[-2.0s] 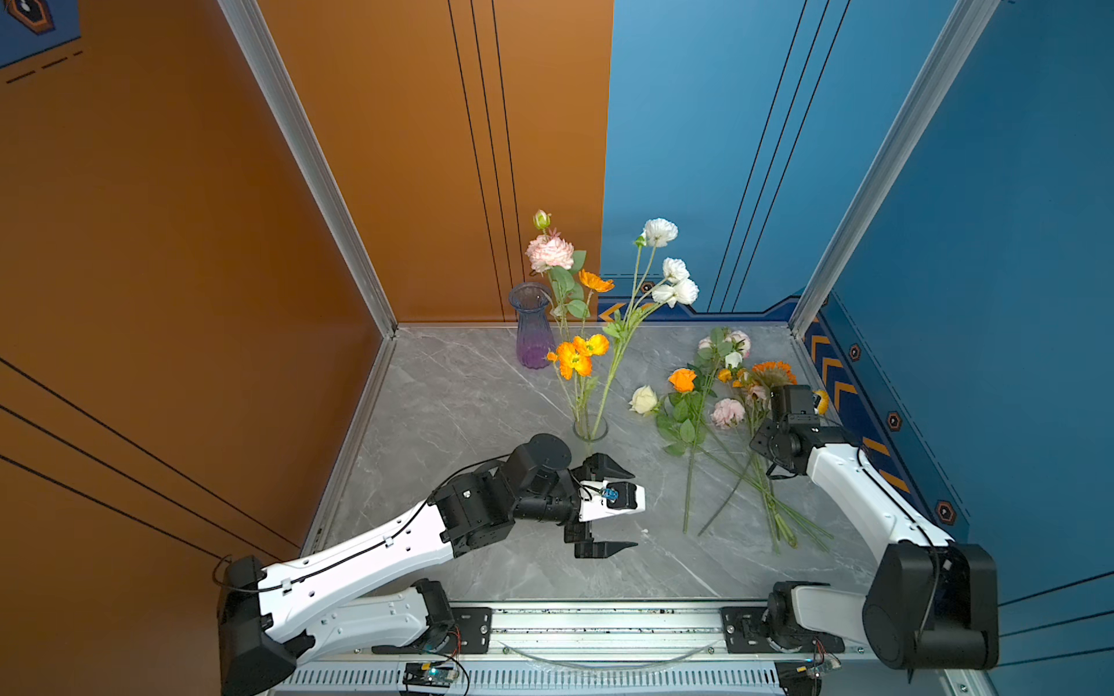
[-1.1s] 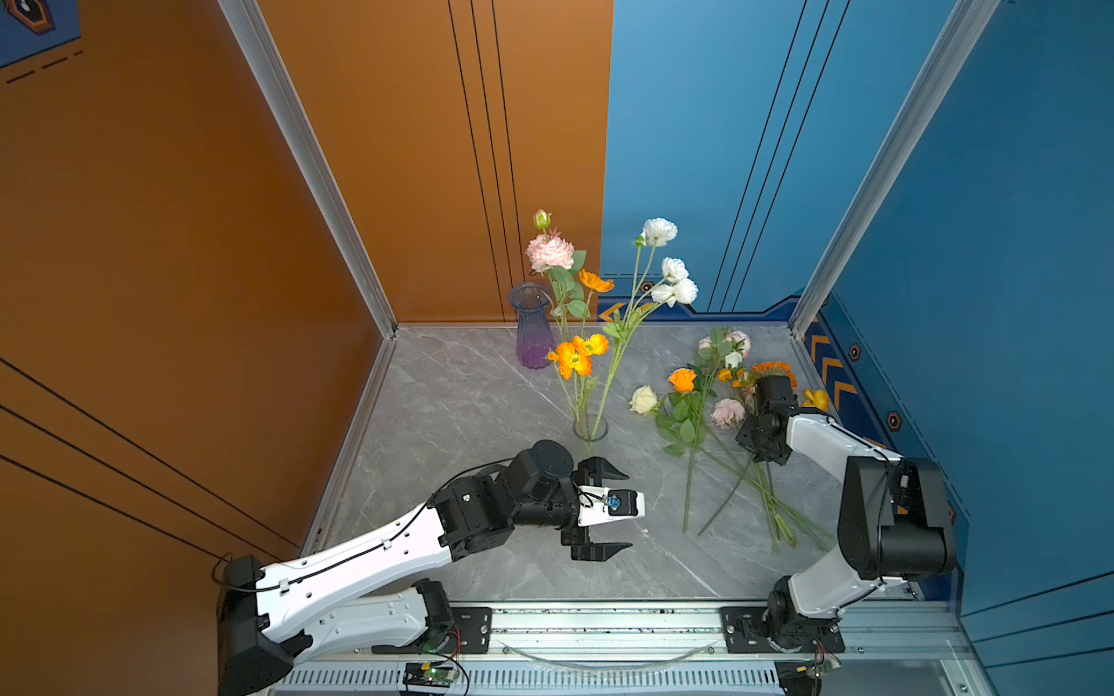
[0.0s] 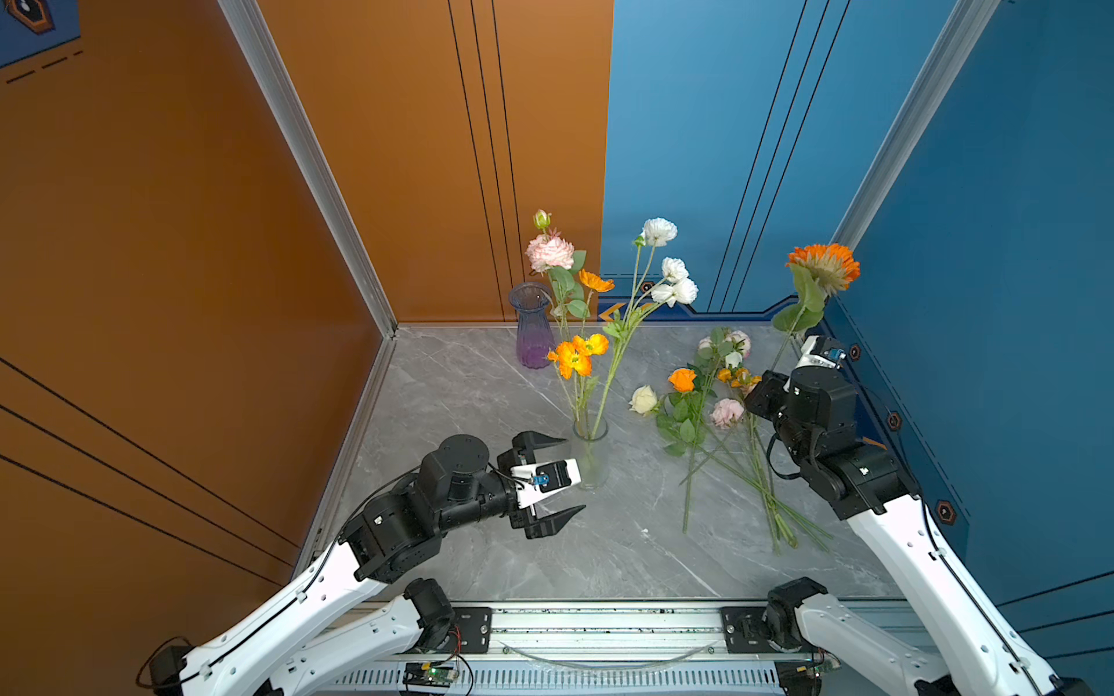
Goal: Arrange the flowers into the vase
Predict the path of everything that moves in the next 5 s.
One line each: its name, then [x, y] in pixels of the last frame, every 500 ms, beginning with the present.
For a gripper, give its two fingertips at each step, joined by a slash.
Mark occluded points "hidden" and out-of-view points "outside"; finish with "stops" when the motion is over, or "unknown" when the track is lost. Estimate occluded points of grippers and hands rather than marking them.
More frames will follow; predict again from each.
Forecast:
orange gerbera: [783, 345] [746, 292] [703, 284] [673, 319] [634, 351] [619, 365] stops
robot's left gripper: [567, 443]/[583, 504] [542, 434]/[566, 486] [546, 434]/[568, 487] [548, 435]/[569, 488] [548, 436]/[570, 488] [549, 436]/[570, 489] [550, 437]/[571, 489] [560, 441]/[577, 495] [637, 441]/[645, 503] [634, 453]/[643, 511] [629, 453]/[640, 510]
robot's right gripper: [765, 375]/[767, 376] [714, 326]/[716, 327] [673, 321]/[675, 321] [654, 354]/[656, 354] [622, 383]/[625, 384] [601, 397]/[622, 400] [615, 403]/[648, 407] [654, 397]/[690, 402] [754, 390]/[791, 406] [723, 422]/[744, 432] [695, 422]/[710, 429]

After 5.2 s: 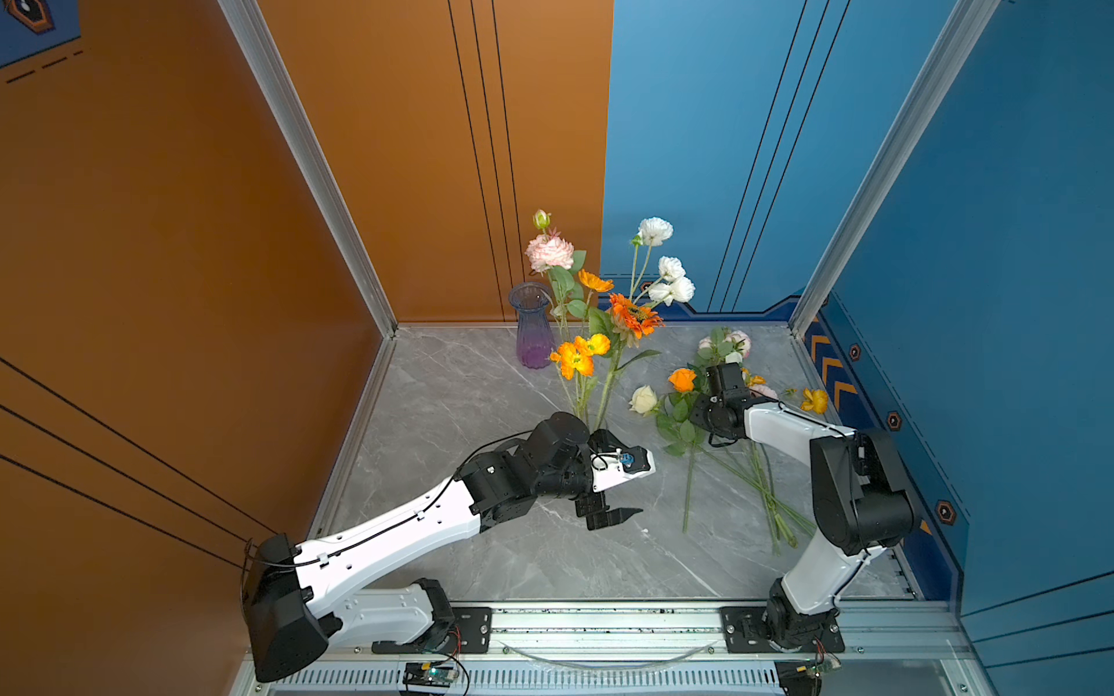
pink peony spray with bud: [710, 404] [710, 404] [710, 403] [716, 390] [730, 362] [750, 312] [763, 246] [746, 225] [699, 236] [666, 267] [648, 297]
robot's left gripper: [629, 453]/[640, 510] [629, 453]/[640, 510] [629, 453]/[640, 510] [629, 453]/[640, 510] [628, 450]/[638, 508] [589, 444]/[603, 505] [571, 459]/[587, 520] stops
robot's right gripper: [696, 414]/[709, 420] [695, 412]/[704, 417] [695, 414]/[699, 416] [700, 412]/[702, 413] [717, 381]/[719, 382] [724, 365]/[727, 366] [698, 332]/[701, 332] [669, 315]/[673, 315] [628, 328]/[632, 327] [613, 342]/[616, 341] [608, 366]/[612, 365]

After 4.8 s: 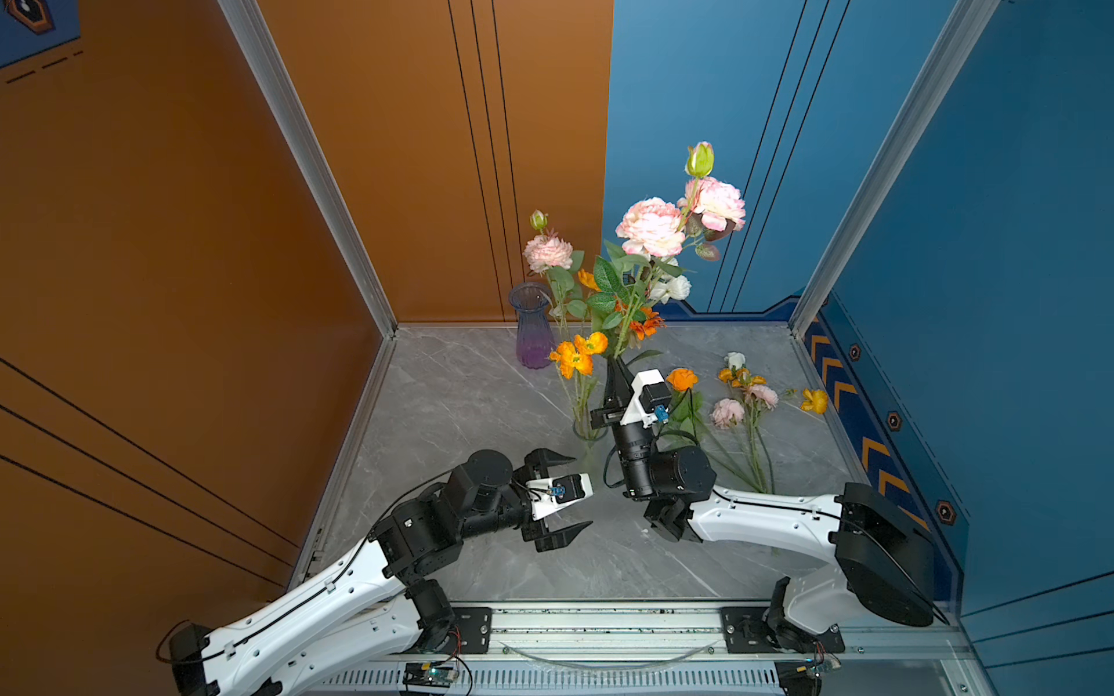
orange gerbera: [620, 372] [621, 372] [621, 372] [622, 372] [623, 372] [623, 372] [623, 372] [623, 372] [624, 371] [632, 365] [642, 357]
pink peony spray with bud: [656, 284] [639, 311] [653, 345] [675, 381] [689, 406] [688, 409] [689, 407] [689, 407] [689, 406] [694, 401] [700, 395]
pale pink peony spray: [562, 310] [562, 310] [562, 310] [562, 310] [562, 310] [562, 310] [562, 310] [562, 310] [562, 310] [573, 302] [588, 292]
orange poppy spray: [581, 362] [581, 362] [581, 362] [581, 362] [581, 362] [581, 362] [581, 362] [581, 362] [581, 359] [587, 351] [595, 341]
white ranunculus spray: [641, 317] [635, 315] [642, 318] [641, 317] [641, 317] [641, 317] [641, 317] [641, 317] [642, 317] [651, 313] [663, 308]
robot's left gripper: [574, 461]/[589, 520] [571, 456]/[587, 513] [570, 455]/[587, 512] [571, 455]/[587, 512] [565, 446]/[584, 502] [556, 430]/[587, 474] [564, 429]/[598, 464] [579, 416]/[613, 449] [581, 412]/[614, 441] [592, 415]/[616, 437] [600, 401]/[621, 424]
robot's right gripper: [612, 356]/[615, 355] [601, 375]/[607, 374] [586, 395]/[606, 390] [577, 416]/[625, 405] [579, 429]/[634, 414] [619, 459]/[671, 439] [628, 493]/[671, 465] [628, 494]/[670, 467] [627, 493]/[669, 466] [628, 490]/[671, 464] [649, 479]/[692, 456]

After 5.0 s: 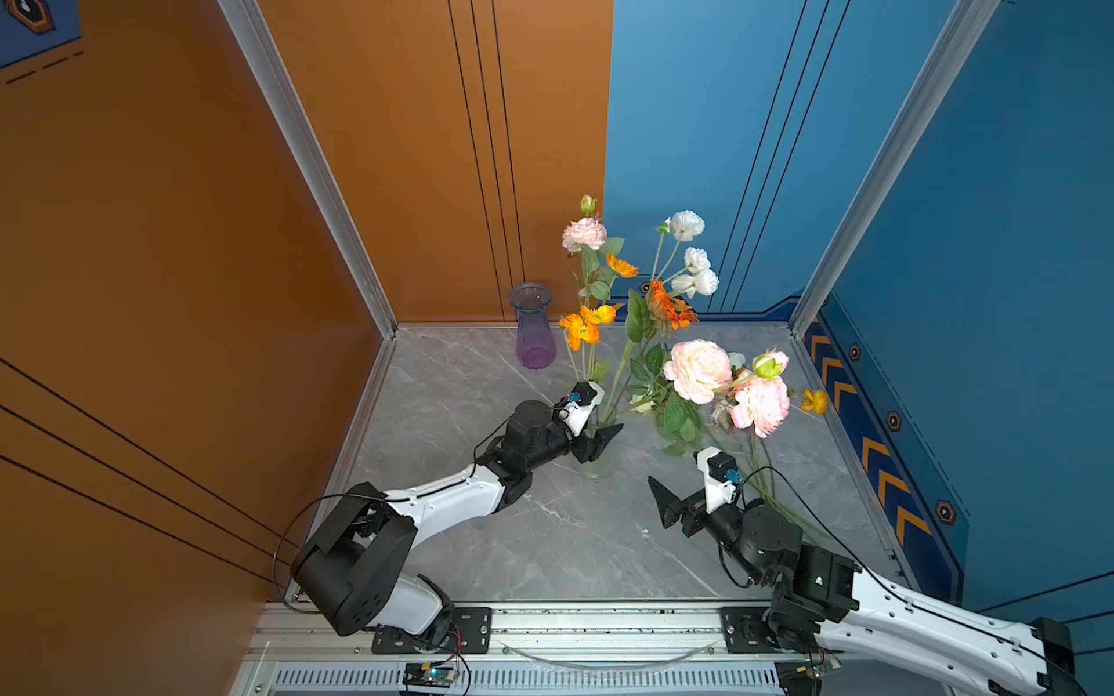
orange gerbera: [642, 357] [654, 309] [674, 277] [666, 291] [660, 290] [653, 284] stops
pink peony spray with bud: [700, 395] [690, 366] [689, 351] [683, 309] [675, 303] [664, 287] [654, 269] stops
clear glass vase: [599, 437] [609, 388] [624, 346] [610, 335] [607, 333] stops
pale pink peony spray: [588, 292] [565, 247] [564, 209] [557, 220] [559, 222] [555, 226] [548, 230] stops
orange poppy spray: [595, 341] [594, 292] [610, 256] [601, 252] [599, 254] [596, 253] stops
white ranunculus spray: [663, 308] [662, 248] [692, 208] [706, 252] [702, 256] [693, 251] [683, 243] stops
robot's left gripper: [600, 401]/[621, 424] [608, 355]/[631, 378] [621, 310]/[644, 331] [609, 305]/[631, 322] [605, 299]/[628, 314] [603, 304]/[625, 317] [597, 296]/[630, 315] [592, 307]/[625, 326] [581, 330]/[614, 350] [570, 361]/[604, 384] [511, 330]/[551, 344]
robot's right gripper: [649, 479]/[692, 456] [664, 451]/[708, 431] [657, 409]/[697, 397] [657, 414]/[696, 403] [664, 422]/[703, 413] [669, 425]/[709, 416] [670, 428]/[710, 419] [670, 432]/[711, 423] [672, 434]/[713, 429] [671, 446]/[710, 441] [622, 435]/[660, 422]

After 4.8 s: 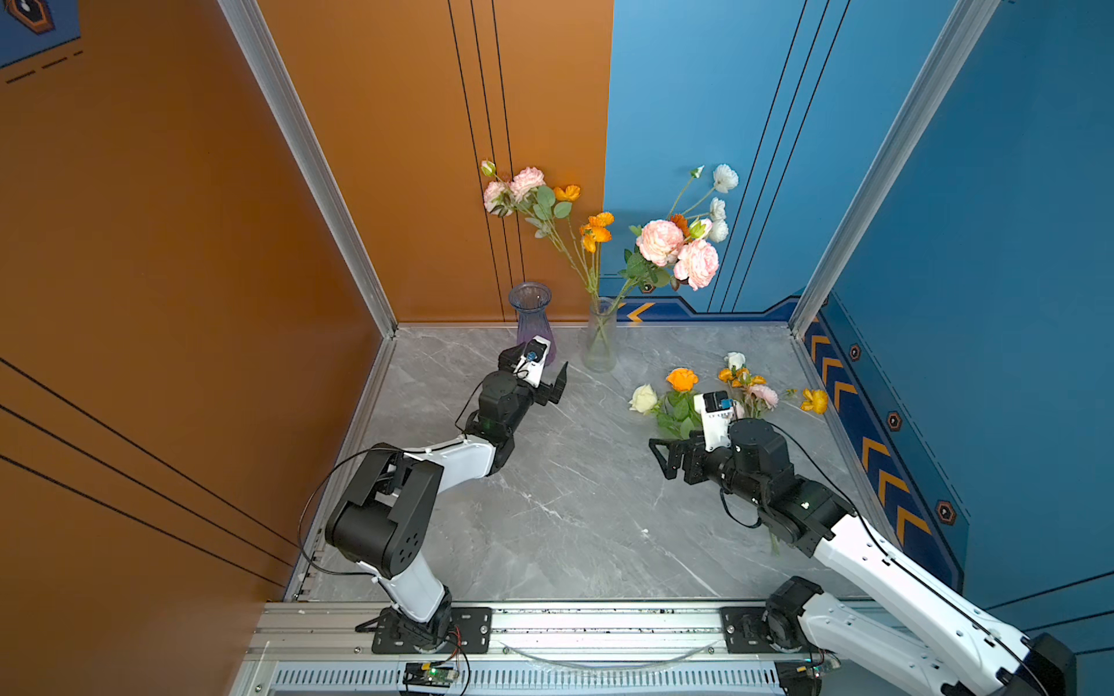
purple glass vase: [533, 325] [534, 325] [535, 325] [538, 325] [540, 332] [576, 390] [597, 442] [596, 454] stops
robot's left gripper: [527, 344]/[567, 364] [503, 311]/[543, 319] [513, 307]/[551, 313] [525, 300]/[552, 303] [531, 304]/[556, 310] [560, 346]/[587, 360] [596, 423]/[621, 445] [592, 427]/[618, 449] [593, 426]/[620, 449] [581, 428]/[617, 459] [558, 445]/[593, 481]
robot's right gripper: [650, 442]/[688, 435] [613, 437]/[652, 422] [618, 435]/[657, 422] [627, 433]/[667, 422] [630, 435]/[670, 425] [641, 449]/[681, 439] [649, 455]/[689, 448] [648, 456]/[688, 448] [648, 456]/[688, 449] [646, 458]/[687, 450] [680, 438]/[724, 442]

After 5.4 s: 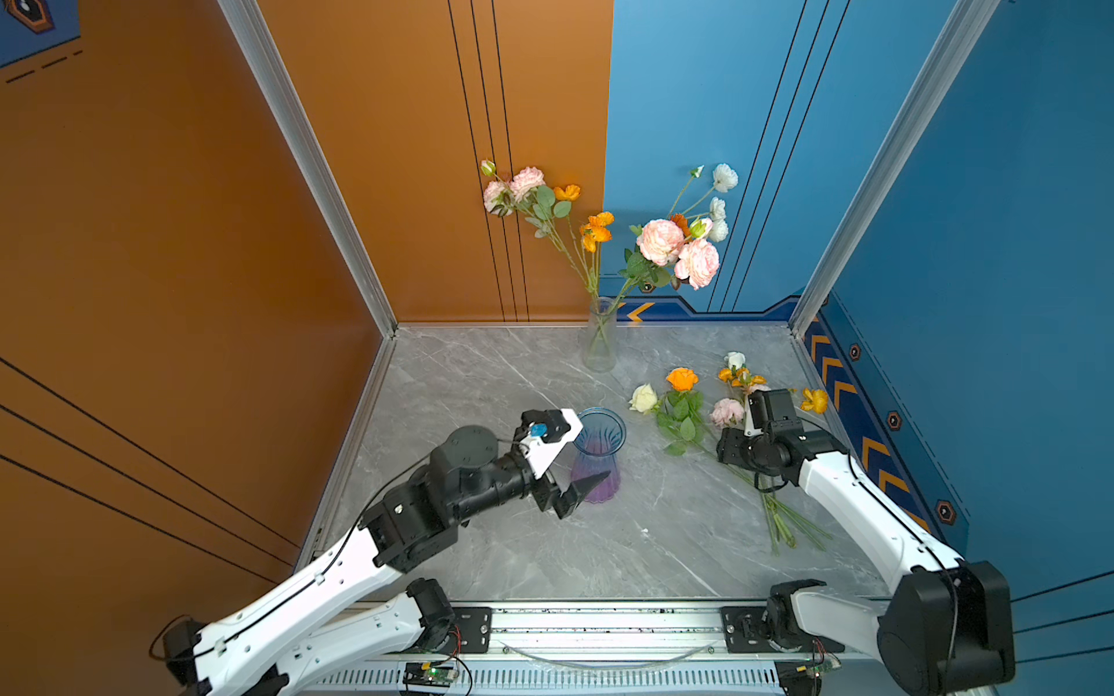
orange rose: [717, 440] [717, 440] [717, 440] [719, 439] [723, 425] [749, 391] [783, 323] [695, 261] [598, 298] [572, 329] [562, 351]
robot's left gripper: [577, 421]/[609, 473] [631, 445]/[642, 500] [630, 443]/[642, 500] [629, 442]/[641, 499] [627, 439]/[640, 495] [604, 416]/[622, 473] [562, 408]/[585, 464] stops
robot's right gripper: [718, 448]/[748, 456] [719, 450]/[740, 451] [717, 441]/[730, 441] [712, 442]/[725, 442] [713, 440]/[716, 439] [741, 402]/[743, 403] [753, 359]/[755, 360] [660, 321]/[662, 319] [585, 350]/[587, 348] [571, 389]/[573, 387] [570, 393]/[576, 387]

